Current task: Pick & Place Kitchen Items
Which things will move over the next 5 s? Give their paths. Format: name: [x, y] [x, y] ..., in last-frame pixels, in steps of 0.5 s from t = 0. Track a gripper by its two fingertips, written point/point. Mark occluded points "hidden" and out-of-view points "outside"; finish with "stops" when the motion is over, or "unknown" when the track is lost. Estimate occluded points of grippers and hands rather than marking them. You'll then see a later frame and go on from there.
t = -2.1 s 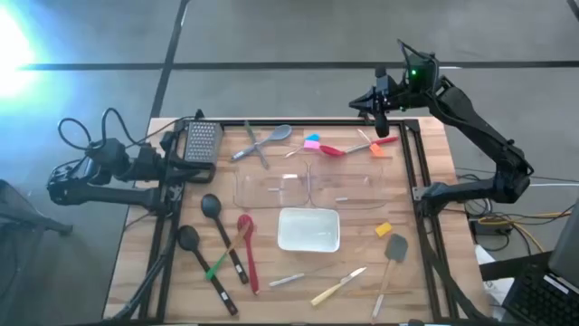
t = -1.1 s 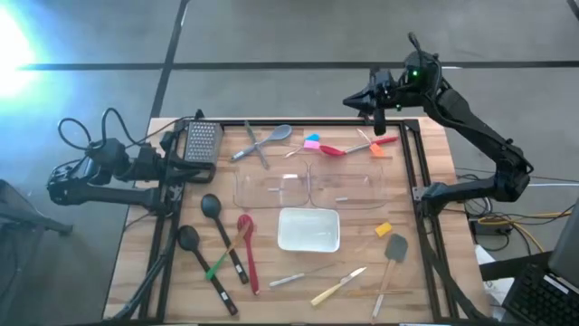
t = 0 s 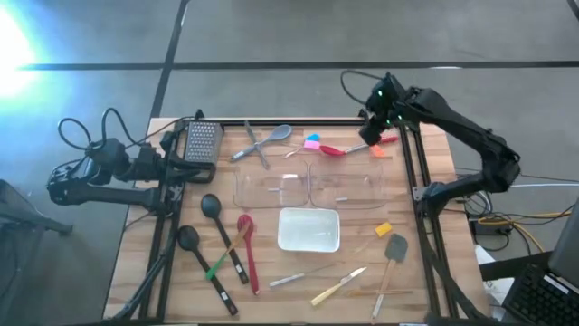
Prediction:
orange silicone brush: [371, 144] [371, 144] [371, 144] [371, 144] [371, 144] [372, 143] [374, 139] [375, 133] [362, 143] [356, 171] [354, 176]
robot's right gripper: [370, 125]/[370, 124] [364, 120]/[365, 118] [363, 127]/[368, 121] [365, 136]/[370, 132] [364, 139]/[369, 135] [365, 138]/[367, 136] [367, 135]/[367, 135] [367, 129]/[367, 129] [351, 141]/[351, 140] [340, 170]/[340, 170] [342, 174]/[342, 173]

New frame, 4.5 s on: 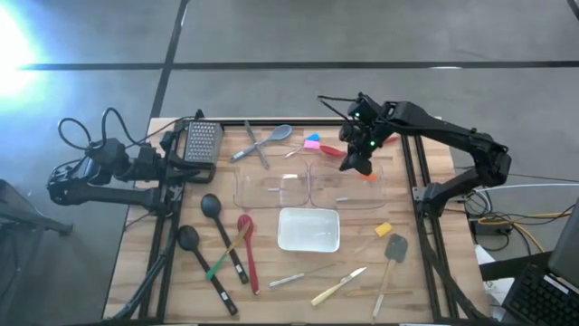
orange silicone brush: [356, 171] [354, 176] [356, 179] [351, 181] [346, 184] [346, 186] [348, 190] stops
robot's right gripper: [340, 170]/[340, 170] [342, 174]/[342, 173] [342, 183]/[342, 182] [339, 184]/[339, 184] [334, 189]/[334, 188] [335, 189]/[335, 189] [338, 192]/[338, 187] [345, 183]/[346, 177] [366, 201]/[368, 197] [370, 247]/[371, 243] [379, 281]/[381, 277]

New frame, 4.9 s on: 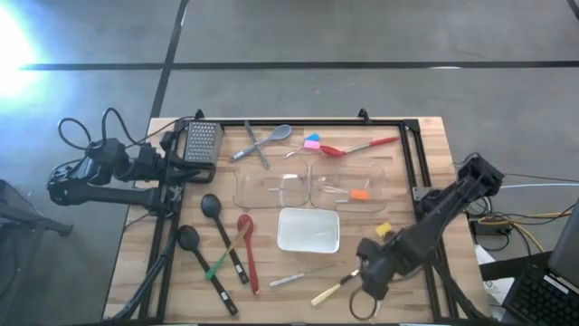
thin wooden utensil: [379, 292] [379, 292] [379, 292] [379, 292] [382, 287] [386, 285] [366, 253] [349, 243] [334, 241] [322, 238] [319, 235]
robot's right gripper: [377, 274]/[379, 270] [385, 301]/[389, 296] [387, 300]/[393, 291] [389, 298]/[393, 291] [391, 295]/[392, 294] [393, 296]/[394, 296] [380, 254]/[380, 253] [350, 234]/[351, 233] [330, 249]/[331, 248] [326, 240]/[326, 240] [326, 240]/[327, 239]

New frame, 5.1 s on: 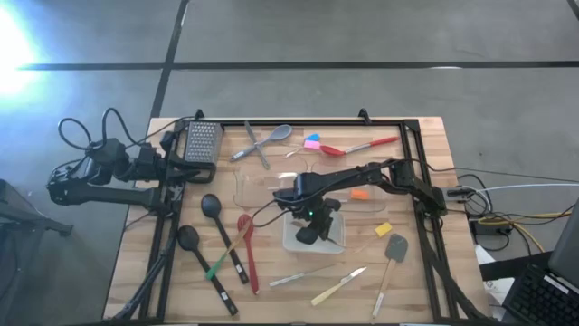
robot's right gripper: [325, 240]/[325, 239] [317, 239]/[320, 235] [332, 235]/[334, 231] [374, 250]/[379, 247] [387, 272]/[395, 270] [383, 274]/[395, 272] [382, 271]/[394, 270] [385, 272]/[395, 271] [385, 271]/[392, 270] [388, 274]/[392, 273] [390, 279]/[392, 279]

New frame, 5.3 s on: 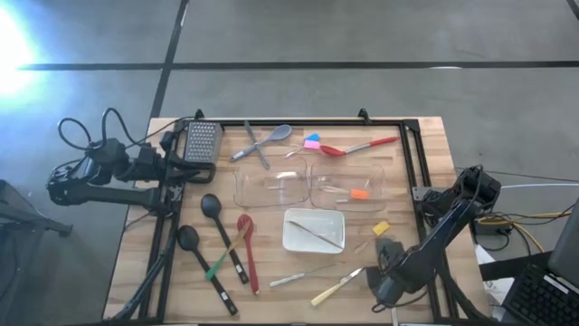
gray spatula with wooden handle: [388, 276] [388, 276] [388, 276] [389, 276] [390, 277] [391, 278] [375, 270] [361, 246] [361, 218] [338, 196] [316, 174]
robot's right gripper: [397, 277]/[397, 277] [395, 277]/[396, 277] [386, 273]/[395, 272] [386, 271]/[390, 271] [386, 274]/[389, 273] [391, 278]/[393, 277] [372, 269]/[375, 269] [356, 244]/[359, 243] [352, 213]/[354, 211] [346, 192]/[347, 190] [315, 173]/[316, 170]

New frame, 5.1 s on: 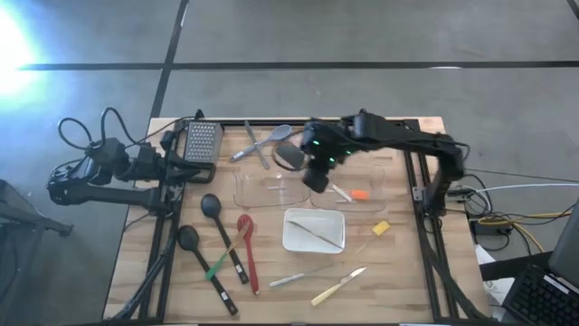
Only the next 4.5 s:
gray spatula with wooden handle: [311, 169] [306, 177] [298, 164] [287, 157] [283, 162] [286, 164] [284, 167] [280, 170] [271, 169] [263, 166]
robot's left gripper: [215, 170]/[215, 173] [216, 170]/[215, 173] [216, 170]/[215, 173] [249, 171]/[249, 175] [277, 166]/[277, 182] [297, 168]/[297, 185] [305, 169]/[305, 183] [301, 172]/[301, 175] [271, 161]/[271, 165] [245, 147]/[244, 150]
robot's right gripper: [309, 171]/[310, 168] [302, 178]/[303, 176] [298, 169]/[299, 167] [289, 151]/[290, 148] [289, 165]/[290, 162] [290, 166]/[291, 162] [290, 170]/[291, 167] [290, 171]/[291, 168] [320, 178]/[324, 167] [336, 178]/[339, 170]

